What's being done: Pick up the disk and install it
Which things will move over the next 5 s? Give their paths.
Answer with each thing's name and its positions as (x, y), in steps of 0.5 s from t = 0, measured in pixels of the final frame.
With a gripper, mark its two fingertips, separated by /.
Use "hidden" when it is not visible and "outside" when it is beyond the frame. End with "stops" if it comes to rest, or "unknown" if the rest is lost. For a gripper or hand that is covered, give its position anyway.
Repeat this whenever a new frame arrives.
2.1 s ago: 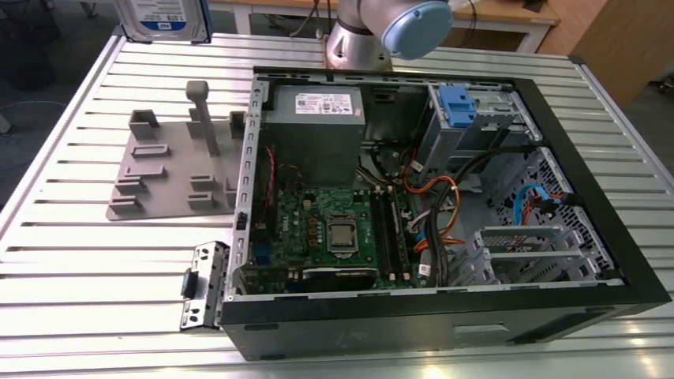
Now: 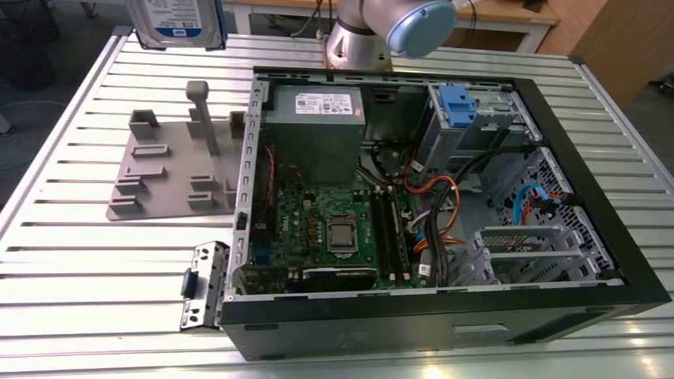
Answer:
hard disk in blue caddy: (171, 0) (173, 0) (176, 0) (180, 0) (183, 0) (185, 0) (187, 0) (189, 0) (192, 0) stops

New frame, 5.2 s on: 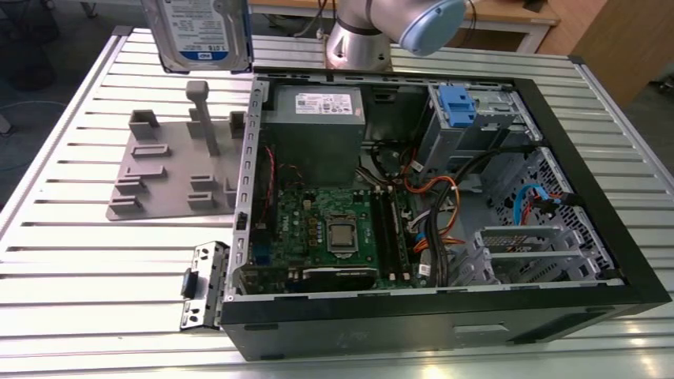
hard disk in blue caddy: (197, 0) (199, 1) (201, 2) (203, 4) (204, 7) (206, 10) (208, 13) (213, 18) (218, 22) (223, 26) (231, 31)
gripper: outside outside outside outside/(177, 2) outside/(179, 4) outside/(181, 6) outside/(183, 9) outside/(184, 13) (188, 4)/(184, 18) (196, 9)/(192, 24) (212, 14)/(209, 29)

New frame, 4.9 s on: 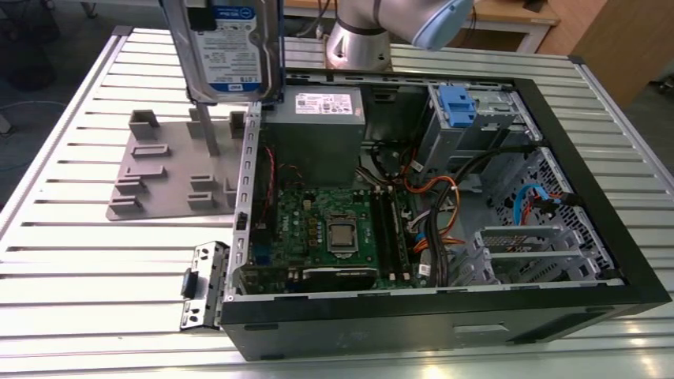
hard disk in blue caddy: (227, 29) (242, 34) (255, 39) (263, 43) (272, 47) (281, 52) (289, 57) (296, 62) (302, 67) (307, 71) (313, 76)
gripper: (209, 13)/(206, 28) (226, 17)/(223, 32) (237, 21)/(235, 37) (246, 25)/(244, 41) (253, 29)/(252, 45) (261, 33)/(260, 50) (268, 38)/(268, 54) (274, 42)/(275, 59) (281, 47)/(281, 64) (286, 51)/(287, 69) (292, 56)/(293, 74)

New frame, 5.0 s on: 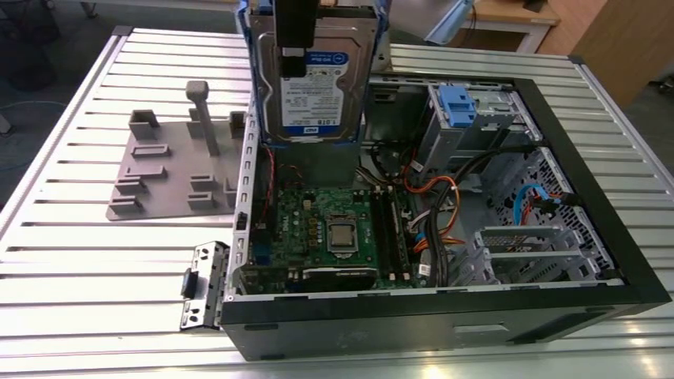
hard disk in blue caddy: (313, 76) (320, 81) (327, 86) (335, 92) (342, 98) (349, 104) (358, 110) (370, 117) (383, 124) (397, 130) (412, 134)
gripper: (292, 56)/(293, 74) (298, 60)/(300, 79) (305, 65)/(306, 84) (311, 70)/(313, 89) (317, 75)/(319, 95) (324, 81)/(327, 101) (331, 87)/(334, 108) (340, 93)/(344, 114) (353, 100)/(357, 122) (370, 107)/(375, 130) (386, 112)/(393, 135)

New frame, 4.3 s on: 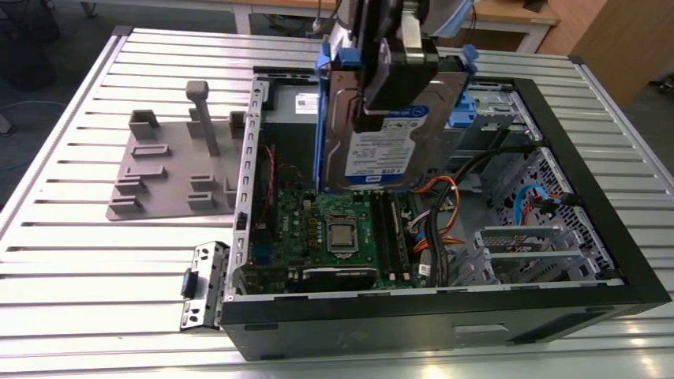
hard disk in blue caddy: (391, 128) (406, 133) (421, 137) (436, 141) (451, 144) (465, 146) (478, 149) (490, 152) (502, 156) (514, 159) (526, 163)
gripper: (363, 104)/(368, 127) (380, 110)/(386, 133) (396, 115)/(403, 138) (411, 119)/(419, 142) (426, 122)/(434, 146) (439, 125)/(448, 149) (451, 128)/(461, 153) (462, 132)/(473, 156) (473, 135)/(485, 160) (485, 138)/(498, 163) (500, 141)/(513, 166)

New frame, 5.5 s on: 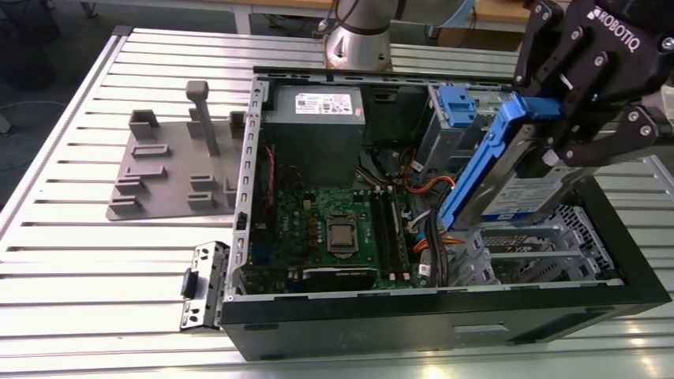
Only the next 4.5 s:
hard disk in blue caddy: (538, 166) (544, 175) (551, 183) (556, 185) (560, 187) (565, 189) (570, 191) (579, 193) (591, 195) (594, 194)
gripper: (516, 146)/(530, 172) (526, 156)/(541, 182) (527, 164)/(541, 191) (525, 168)/(538, 195) (526, 172)/(538, 199) (533, 171)/(545, 199) (547, 172)/(560, 199) (565, 173)/(578, 200) (575, 176)/(588, 202) (576, 176)/(590, 203)

